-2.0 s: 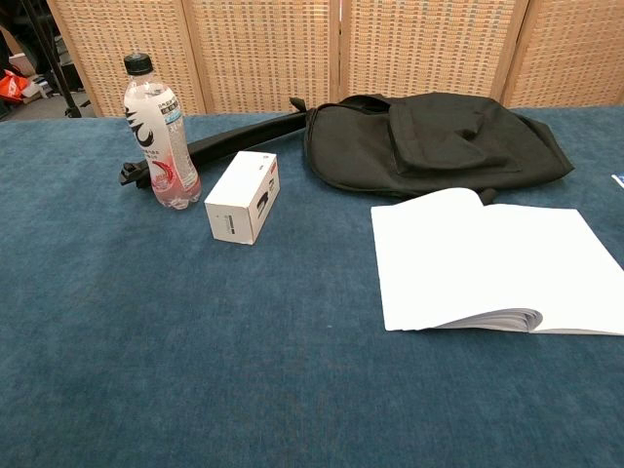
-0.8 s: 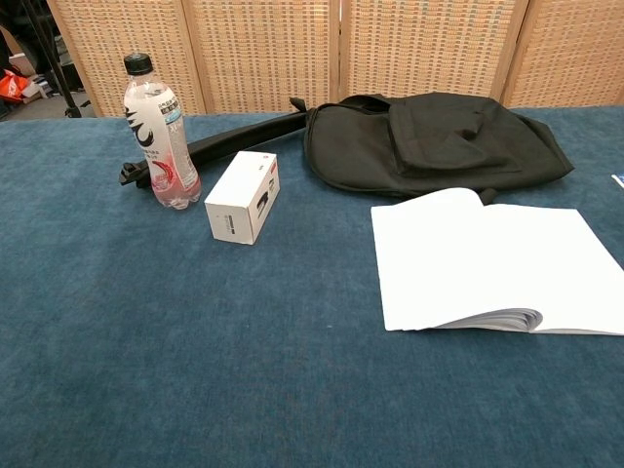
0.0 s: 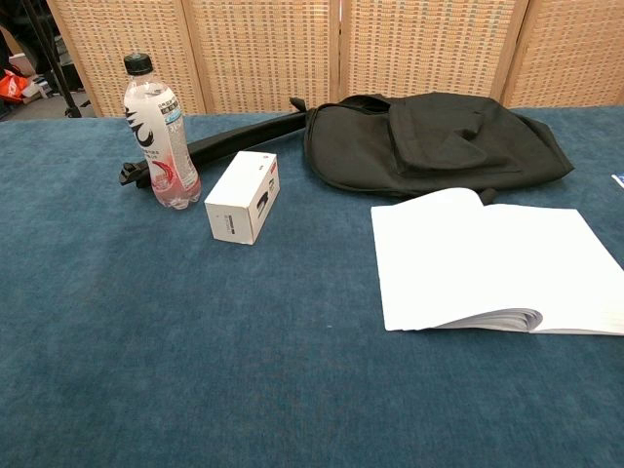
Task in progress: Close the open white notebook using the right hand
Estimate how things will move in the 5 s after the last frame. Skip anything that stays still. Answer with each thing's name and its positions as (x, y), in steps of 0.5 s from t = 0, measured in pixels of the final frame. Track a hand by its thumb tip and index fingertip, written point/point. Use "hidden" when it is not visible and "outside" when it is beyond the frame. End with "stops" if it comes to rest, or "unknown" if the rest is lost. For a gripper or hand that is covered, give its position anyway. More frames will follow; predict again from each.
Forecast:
right hand: outside (622, 336)/(590, 205) (588, 336)/(549, 211) (553, 337)/(517, 216) (526, 328)/(496, 211) (511, 326)/(486, 213) (499, 335)/(478, 226) (494, 336)/(473, 230) (488, 335)/(468, 232) (485, 333)/(467, 231) (486, 329)/(475, 228)

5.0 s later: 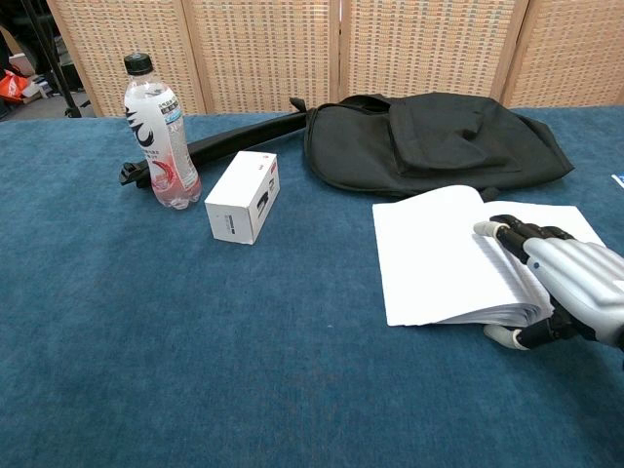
white notebook with yellow stripe: (501, 258) (518, 235) (514, 241) (511, 247) (506, 252) (509, 247) (526, 237) (536, 225) (557, 228) (561, 252) (562, 257)
right hand: (486, 329)/(475, 228) (535, 276)/(496, 222) (530, 283)/(503, 220) (526, 295)/(518, 212) (516, 306)/(517, 223) (513, 302)/(525, 214) (525, 277)/(546, 187) (543, 260)/(561, 179) (566, 244)/(585, 169) (613, 231)/(617, 170) outside

